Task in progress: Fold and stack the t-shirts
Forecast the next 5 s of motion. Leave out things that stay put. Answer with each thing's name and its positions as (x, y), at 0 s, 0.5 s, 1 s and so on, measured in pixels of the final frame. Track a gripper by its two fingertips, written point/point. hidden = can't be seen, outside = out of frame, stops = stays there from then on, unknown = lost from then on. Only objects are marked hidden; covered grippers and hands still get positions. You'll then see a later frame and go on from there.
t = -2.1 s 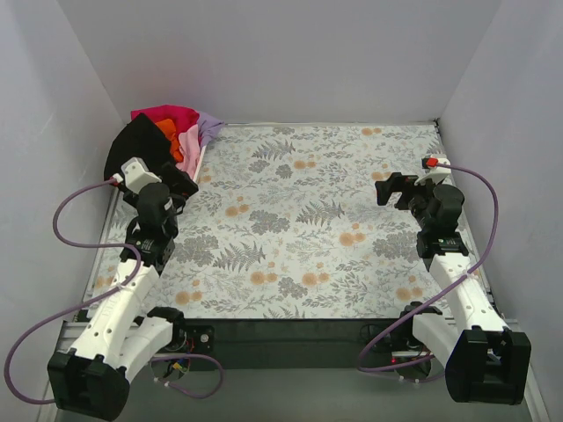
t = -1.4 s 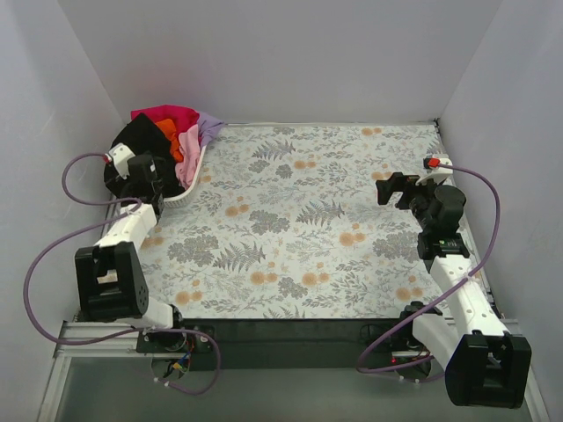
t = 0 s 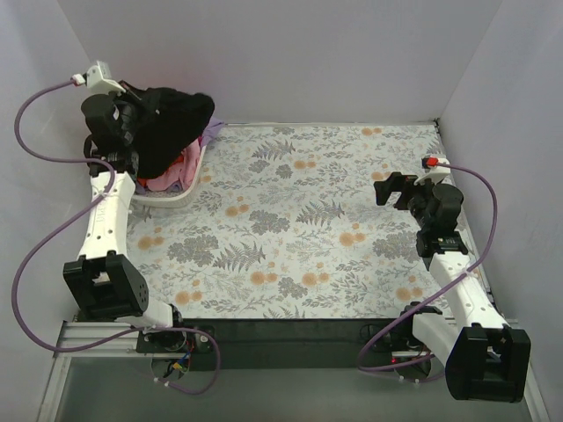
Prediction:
black t-shirt: (160, 128) (213, 144) (265, 161) (286, 164) (287, 160) (288, 155) (289, 150) (290, 145) (291, 141) (292, 136) (293, 131)
robot's left gripper: (157, 93)/(160, 92) (249, 59)/(251, 60) (314, 85)/(315, 87) (331, 159)/(350, 160) (266, 155)/(293, 153) (248, 200)/(272, 197) (257, 200)/(272, 198) (262, 204)/(265, 204) (254, 168)/(258, 167) (244, 172)/(248, 172) (237, 174)/(241, 173)
robot's right gripper: (376, 181)/(406, 181) (374, 182)/(404, 181) (377, 180)/(408, 180) (383, 180)/(415, 181) (365, 182)/(394, 182) (355, 184)/(382, 183) (354, 185)/(381, 184) (353, 185)/(380, 184) (355, 180)/(382, 180) (352, 191)/(377, 193) (363, 193)/(365, 193)

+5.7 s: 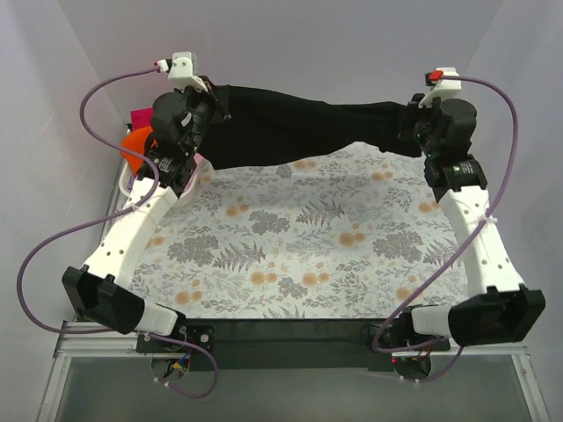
black t-shirt: (295, 125) (272, 174) (261, 208) (266, 215) (266, 215) (289, 180) (297, 200) (305, 204) stops
robot's left gripper: (225, 87)/(229, 87) (229, 107)/(233, 107) (237, 163)/(240, 163) (230, 174)/(233, 174) (226, 175)/(229, 174) (226, 109)/(230, 109) (227, 175)/(230, 174) (215, 207)/(238, 198) (220, 206)/(243, 199) (236, 204)/(244, 202) (217, 215)/(220, 213)
robot's right gripper: (399, 112)/(402, 112) (396, 138)/(399, 138) (346, 182)/(363, 180) (311, 199)/(328, 195) (311, 195)/(313, 195) (344, 133)/(346, 133) (363, 180)/(366, 179) (357, 176)/(384, 172) (344, 193)/(367, 191) stops

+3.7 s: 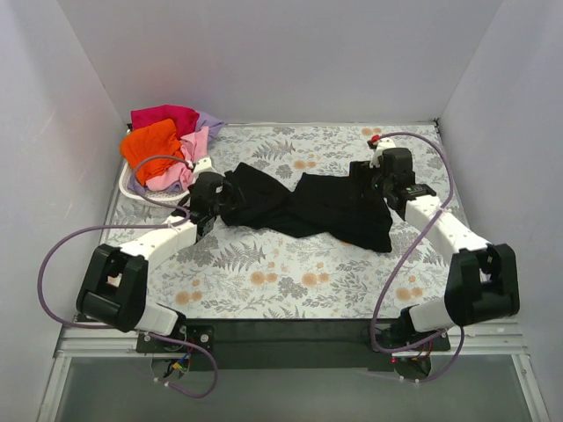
black t-shirt: (308, 205) (308, 205) (308, 205) (308, 205) (308, 205) (303, 209) (299, 212) (299, 213) (299, 213) (296, 214) (293, 215)
robot's left gripper: (218, 201)/(241, 193) (224, 205)/(246, 199) (233, 215)/(236, 214) (216, 221)/(219, 219) (230, 213)/(245, 205) (243, 238)/(245, 236) (234, 246)/(248, 240) (247, 202)/(266, 198) (248, 210)/(265, 209) (245, 213)/(254, 213) (234, 199)/(239, 198)
robot's right gripper: (346, 188)/(371, 185) (343, 194)/(367, 192) (343, 191)/(366, 189) (341, 191)/(364, 189) (341, 192)/(363, 190) (341, 192)/(364, 190) (324, 192)/(345, 187) (295, 202)/(313, 193) stops

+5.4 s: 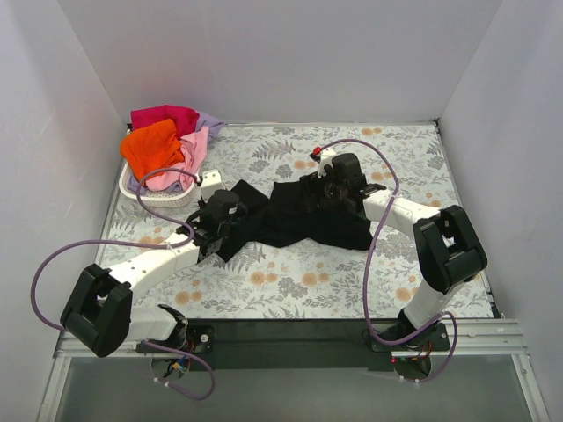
black t-shirt: (290, 215) (290, 215) (295, 211) (318, 192) (324, 196) (324, 198) (325, 198) (325, 198) (325, 198) (325, 196) (333, 190)
robot's left gripper: (223, 210)/(231, 207) (222, 219)/(227, 218) (218, 215)/(221, 213) (219, 178)/(222, 177) (213, 196)/(217, 195) (212, 220)/(215, 219) (212, 225)/(215, 224) (213, 226)/(216, 225) (213, 227)/(216, 225) (213, 226)/(216, 225) (215, 186)/(219, 185)
robot's right gripper: (297, 202)/(316, 193) (324, 198)/(346, 193) (340, 203)/(342, 203) (372, 172)/(374, 172) (390, 182)/(393, 182) (362, 179)/(385, 179) (357, 177)/(378, 178) (356, 166)/(375, 167) (360, 167)/(377, 169) (366, 168)/(368, 168) (391, 118)/(393, 118)

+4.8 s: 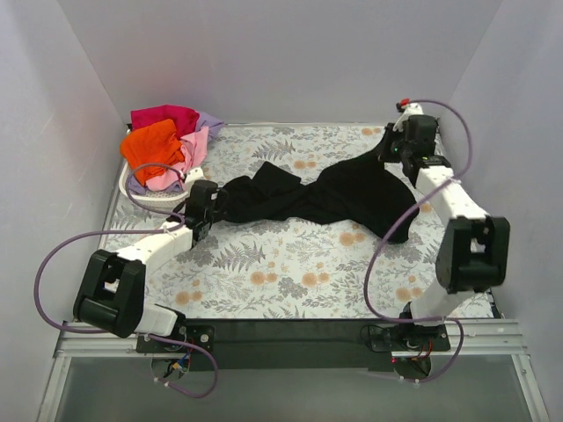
black t-shirt: (325, 193) (344, 184) (363, 174) (359, 173) (323, 185) (340, 127) (371, 130) (367, 163) (348, 168) (329, 172) (328, 172)
robot's left gripper: (215, 209)/(218, 208) (204, 143)/(207, 141) (188, 98)/(192, 97) (157, 88)/(161, 89) (205, 78)/(209, 78) (212, 71)/(216, 71) (181, 82)/(185, 83) (183, 82)/(187, 83) (223, 106)/(227, 105) (225, 118)/(229, 118) (228, 136)/(231, 136)
robot's right gripper: (375, 149)/(377, 149) (423, 89)/(427, 89) (487, 76)/(493, 74) outside (432, 18)/(436, 17) (443, 2)/(447, 1) (521, 27)/(528, 24) outside (411, 43)/(414, 42) (397, 80)/(400, 79) (384, 110)/(387, 109)

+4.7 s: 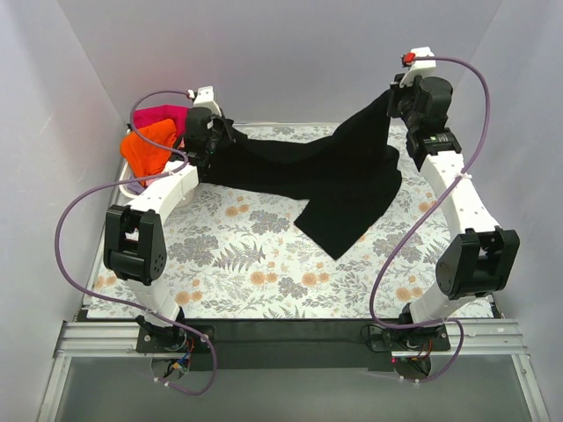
black t-shirt: (321, 174) (333, 170) (345, 166) (341, 177) (314, 211) (297, 243) (294, 251) (294, 250) (295, 244) (299, 235) (301, 229)
robot's left gripper: (228, 129)/(232, 128) (228, 141)/(231, 141) (212, 110)/(215, 110) (169, 115)/(173, 118) (173, 106)/(176, 109) (229, 155)/(232, 154) (229, 168)/(255, 161) (256, 197)/(281, 192) (263, 189)/(285, 182) (261, 169)/(282, 160) (261, 171)/(285, 166)
robot's right gripper: (390, 91)/(392, 90) (388, 119)/(390, 119) (432, 79)/(436, 78) outside (520, 14)/(527, 12) (375, 116)/(378, 116) (360, 151)/(382, 149) (348, 177)/(370, 176) (342, 168)/(361, 169) (337, 142)/(353, 143) (357, 148)/(379, 147)

